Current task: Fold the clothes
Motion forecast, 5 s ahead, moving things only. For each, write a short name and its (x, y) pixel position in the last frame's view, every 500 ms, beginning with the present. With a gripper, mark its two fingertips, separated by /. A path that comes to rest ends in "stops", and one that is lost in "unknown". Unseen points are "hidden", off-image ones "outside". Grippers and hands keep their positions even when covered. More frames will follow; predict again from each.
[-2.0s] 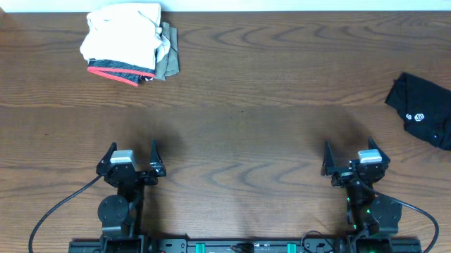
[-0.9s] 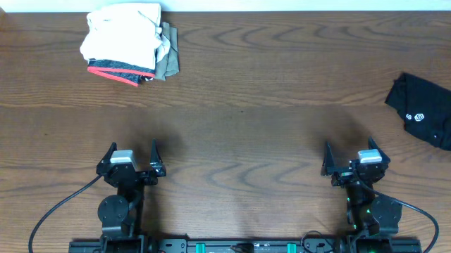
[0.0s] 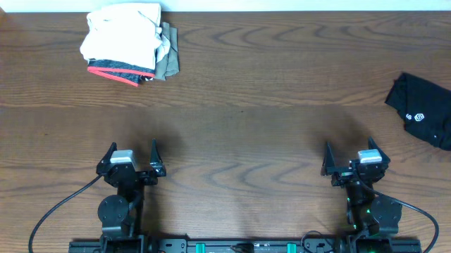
robot's right gripper: (327, 143)/(366, 138) (327, 143)/(366, 138) (327, 143)/(366, 138) (327, 143)/(366, 138) (327, 143)/(366, 138) (327, 143)/(366, 138) (321, 144)/(358, 139) (317, 144)/(342, 135) (355, 120)/(392, 128) (424, 92)/outside (450, 100)/outside

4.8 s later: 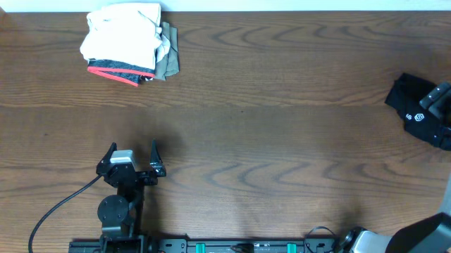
black shirt with white logo: (424, 110) (424, 110) (424, 112) (425, 113) (425, 115) (385, 83) (317, 80) (284, 91) (276, 93) stops
robot's right gripper: (438, 99)/outside (436, 109)/outside (428, 116)/outside (431, 121)/(438, 125) outside outside (332, 26)/(338, 30) (271, 56)/(300, 60) (306, 87)/(339, 98) (288, 99)/(312, 109) (281, 99)/(309, 108)

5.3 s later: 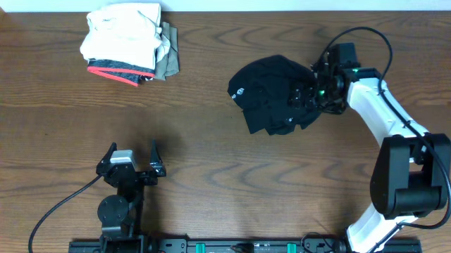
black shirt with white logo: (276, 93) (276, 93) (276, 93) (276, 93) (267, 97) (261, 97) stops
robot's left gripper: (122, 141)/(159, 141) (122, 141)/(159, 141) (122, 141)/(159, 141) (122, 141)/(159, 141) (122, 141)/(159, 141) (122, 141)/(159, 141) (122, 141)/(159, 141) (122, 141)/(159, 141) (141, 136)/(174, 145) (155, 139)/(184, 150) (161, 131)/(188, 131)
robot's right gripper: (290, 102)/(318, 106) (285, 115)/(303, 114) (292, 112)/(293, 112) (266, 88)/(266, 88) (209, 106)/(210, 105) (219, 105)/(242, 99) (310, 95)/(341, 106) (316, 117)/(346, 130) (315, 122)/(344, 135) (313, 120)/(342, 133) (305, 119)/(333, 132)

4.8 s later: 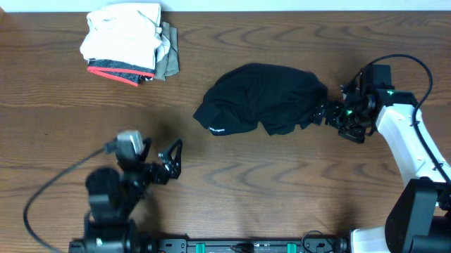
black shirt with white logo: (261, 97) (261, 97) (261, 97) (261, 97) (261, 97) (261, 97) (262, 98) (264, 97) (259, 109) (247, 124) (235, 137)
robot's left gripper: (156, 135)/(184, 141) (171, 145)/(194, 138) (199, 141)/(217, 138) (202, 124)/(222, 122) (215, 125)/(235, 125) (219, 123)/(238, 124) (227, 125)/(228, 125) (230, 119)/(231, 119) (222, 119)/(222, 119) (212, 127)/(212, 127) (202, 137)/(203, 138)
robot's right gripper: (309, 119)/(337, 132) (301, 120)/(329, 132) (301, 117)/(329, 129) (301, 117)/(329, 129) (301, 117)/(329, 129) (302, 119)/(330, 130) (302, 119)/(331, 131) (303, 119)/(332, 131) (299, 120)/(327, 131) (291, 103)/(317, 117) (293, 101)/(316, 121)

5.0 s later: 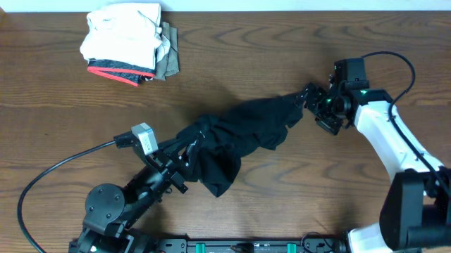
black shirt with white logo: (235, 137) (231, 138) (217, 140) (200, 144) (195, 145) stops
robot's left gripper: (202, 137)/(203, 138) (197, 138)/(198, 138) (167, 133)/(168, 132) (141, 131)/(142, 131) (134, 135)/(135, 135) (133, 137)/(134, 137) (133, 139)/(134, 139) (133, 143)/(134, 143) stops
robot's right gripper: (293, 101)/(316, 121) (290, 101)/(317, 112) (289, 106)/(317, 105) (280, 112)/(305, 104) (269, 126)/(292, 115) (263, 124)/(284, 113) (255, 119)/(273, 106) (261, 112)/(278, 103) (292, 113)/(312, 108) (263, 126)/(280, 114) (258, 127)/(272, 116)

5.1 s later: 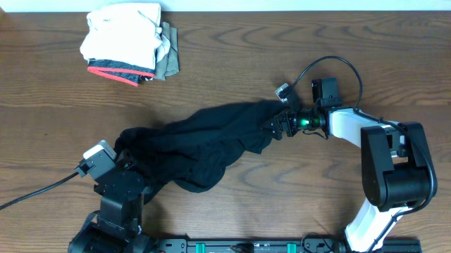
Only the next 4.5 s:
black shirt with white logo: (194, 148) (194, 148) (194, 148) (194, 148) (194, 148) (194, 148) (196, 146) (208, 144) (226, 148) (263, 145)
robot's left gripper: (133, 145)/(134, 145) (133, 147)/(135, 146) (133, 147)/(135, 146) (133, 147)/(135, 147) (133, 147)/(135, 147) (133, 148)/(135, 148) (135, 143)/(136, 142) (144, 130)/(145, 130) (134, 120)/(134, 120) (158, 97)/(159, 97)
robot's right gripper: (258, 127)/(271, 116) (260, 122)/(270, 116) (261, 124)/(274, 117) (263, 122)/(280, 112) (252, 131)/(267, 120) (261, 135)/(271, 131) (273, 124)/(273, 124) (313, 111)/(313, 111) (361, 111)/(361, 111) (410, 113)/(410, 113)

